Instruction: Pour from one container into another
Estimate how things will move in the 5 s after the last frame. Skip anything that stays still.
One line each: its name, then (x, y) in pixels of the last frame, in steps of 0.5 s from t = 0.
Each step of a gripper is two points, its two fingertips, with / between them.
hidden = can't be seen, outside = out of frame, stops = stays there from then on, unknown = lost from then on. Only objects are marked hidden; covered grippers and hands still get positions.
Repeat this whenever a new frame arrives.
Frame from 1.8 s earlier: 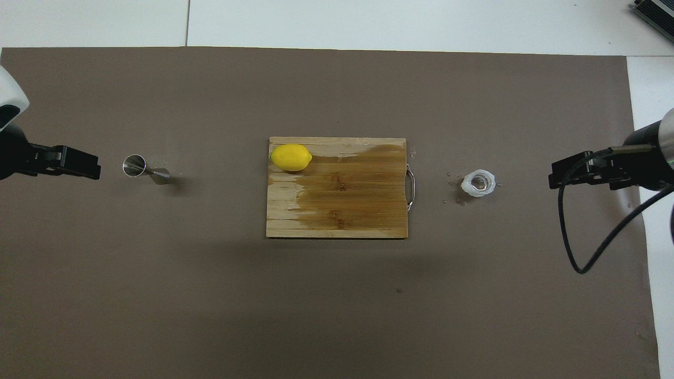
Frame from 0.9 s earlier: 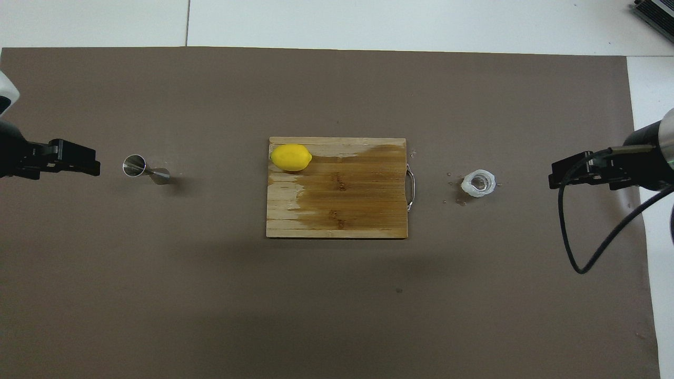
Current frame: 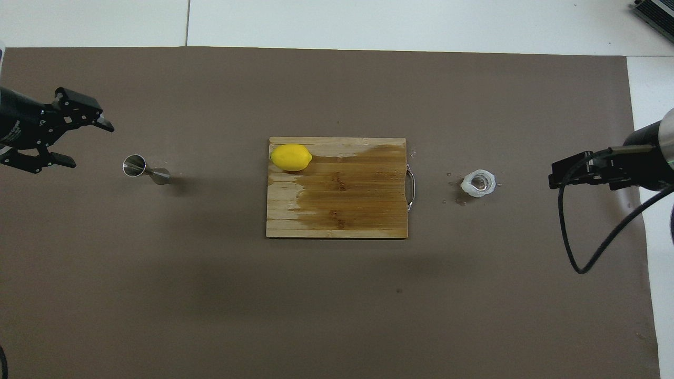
steel jigger: (146, 169) (146, 169) (146, 169) (146, 169) (146, 169) (146, 168) (147, 163) (154, 153) (178, 139) (247, 136) (319, 146)
robot's left gripper: (100, 103)/(83, 147) (89, 105)/(87, 147) (108, 128)/(108, 165) (125, 156)/(127, 191) (139, 154)/(148, 188) (139, 150)/(151, 184) (142, 152)/(152, 179) (151, 147)/(156, 157) (186, 129)/(191, 138) (269, 126)/(274, 136) (321, 141)/(327, 151)

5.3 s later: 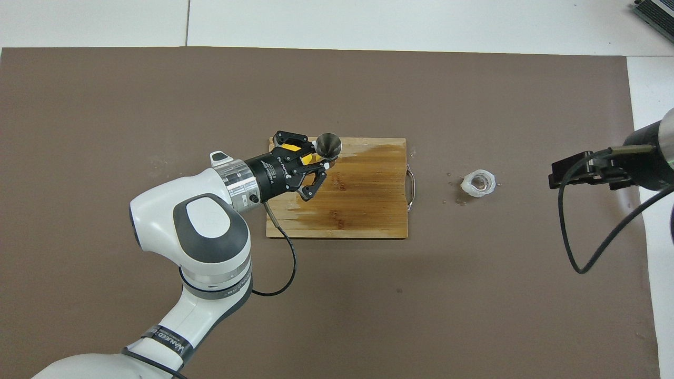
steel jigger: (327, 151) (338, 172) (345, 183) (346, 188) stops
robot's left gripper: (326, 143)/(331, 153) (336, 159)/(341, 169) (345, 177)/(351, 186) (342, 182)/(347, 190) (331, 172)/(346, 195) (298, 152)/(318, 186) (295, 137)/(303, 175) (289, 125)/(285, 162) (271, 128)/(253, 159) (214, 153)/(179, 169) (137, 186)/(92, 187)

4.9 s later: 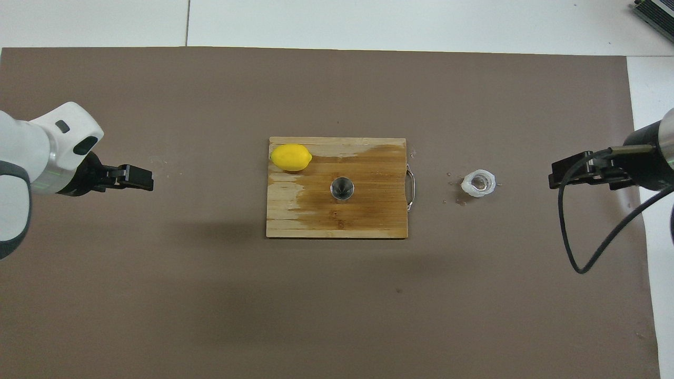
small clear glass cup: (478, 183) (478, 183) (478, 183) (478, 183) (478, 183) (478, 183) (478, 183) (477, 183) (477, 182) (469, 173) (440, 160)
robot's left gripper: (152, 182)/(108, 185) (91, 185)/(40, 183) (69, 165)/(12, 162) (76, 184)/(20, 180) (83, 189)/(27, 185) (80, 178)/(23, 173) stops
robot's right gripper: (610, 183)/(553, 182) (613, 184)/(556, 183) (596, 176)/(556, 203) (576, 173)/(566, 215) (520, 169)/(523, 208) (493, 172)/(498, 208) (478, 168)/(482, 203) (463, 175)/(466, 196) (462, 177)/(464, 192) (452, 172)/(453, 182) (423, 159)/(423, 168)

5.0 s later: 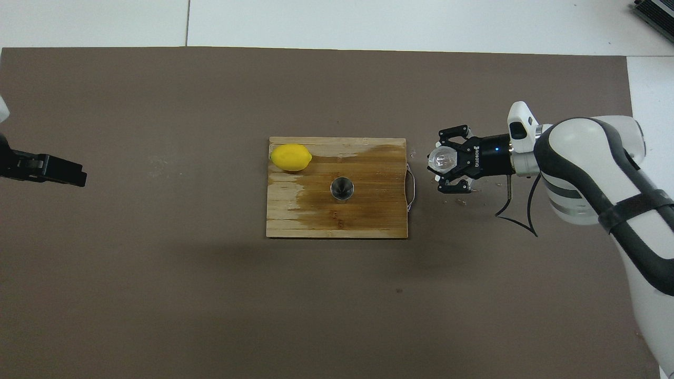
small clear glass cup: (442, 160) (393, 159) (355, 164) (353, 169) (359, 174) (357, 181) (356, 182) (361, 178) (372, 169) (408, 162) (465, 174)
robot's right gripper: (424, 159)/(424, 169) (383, 152)/(382, 163) (333, 164)/(332, 175) (342, 166)/(341, 177) (354, 170)/(354, 181) (354, 177)/(354, 188) (354, 177)/(355, 187) (355, 175)/(356, 186) (351, 168)/(351, 179) (388, 159)/(388, 169) (446, 170)/(446, 180)

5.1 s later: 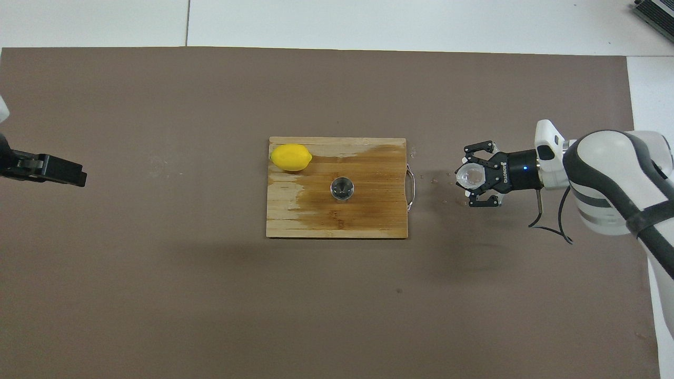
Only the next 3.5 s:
small clear glass cup: (471, 176) (484, 185) stops
robot's right gripper: (449, 173)/(450, 183) (465, 182)/(466, 191) (478, 169)/(481, 203) (534, 175)/(538, 211) (565, 176)/(555, 211) (545, 184)/(516, 206) (517, 203)/(474, 202) (572, 206)/(515, 198)

